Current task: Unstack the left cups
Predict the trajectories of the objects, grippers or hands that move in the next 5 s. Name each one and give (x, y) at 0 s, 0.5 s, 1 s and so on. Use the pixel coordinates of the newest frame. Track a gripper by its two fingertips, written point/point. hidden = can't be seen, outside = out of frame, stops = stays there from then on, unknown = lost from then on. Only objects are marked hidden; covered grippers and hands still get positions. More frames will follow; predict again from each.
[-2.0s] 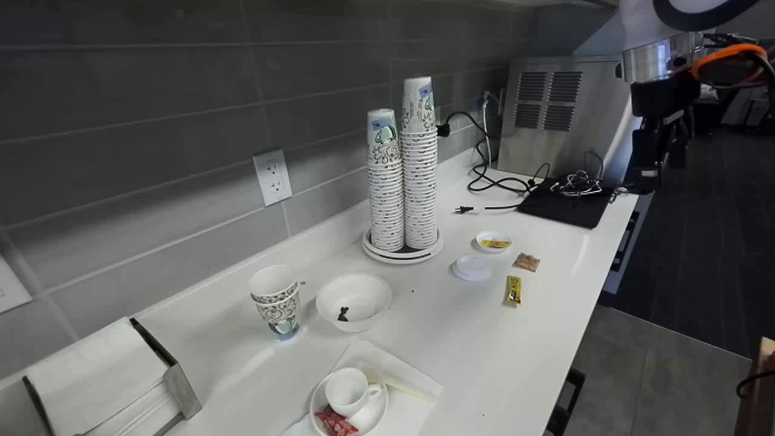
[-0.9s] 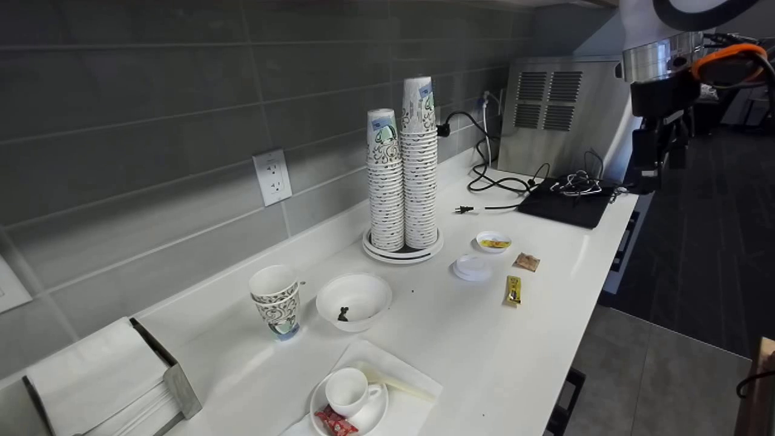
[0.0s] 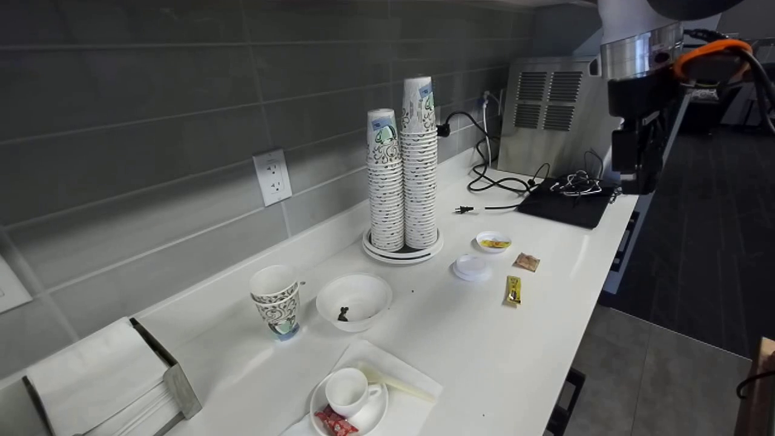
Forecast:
gripper: (651, 170)/(631, 192) (618, 200)/(581, 217) (530, 211)/(479, 219) (472, 237)/(425, 246) (463, 240)/(417, 248) (462, 242)/(414, 250) (417, 271)/(362, 278) (361, 274)/(308, 270) (314, 278)/(281, 272) (289, 281)/(281, 280) (291, 279)/(279, 276)

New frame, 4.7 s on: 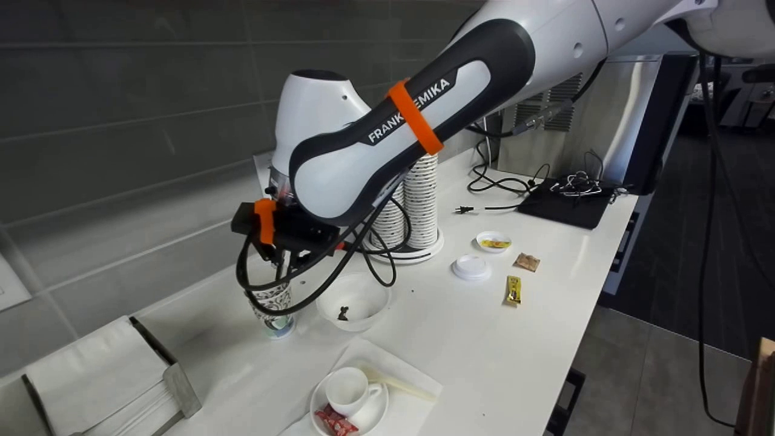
patterned paper cup: (270, 298) (269, 295) (266, 297) (261, 285) (253, 265) (294, 258) (353, 255) (413, 253) (419, 249) (421, 245) (424, 263)
gripper: (289, 279)/(281, 277) (293, 279)/(280, 277) (295, 284)/(285, 281) (281, 284)/(279, 284) (272, 252)/(271, 252) (285, 229)/(283, 229) (361, 226)/(359, 225) (437, 241)/(435, 240) (438, 246)/(437, 245) (442, 235)/(441, 235) (443, 256)/(441, 255)

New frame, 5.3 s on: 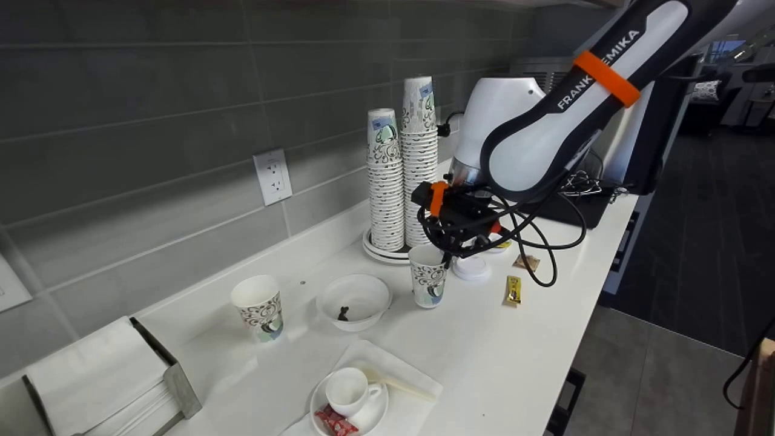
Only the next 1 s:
gripper: (447, 266)/(446, 265) (451, 257)/(433, 246) (463, 227)/(417, 213)

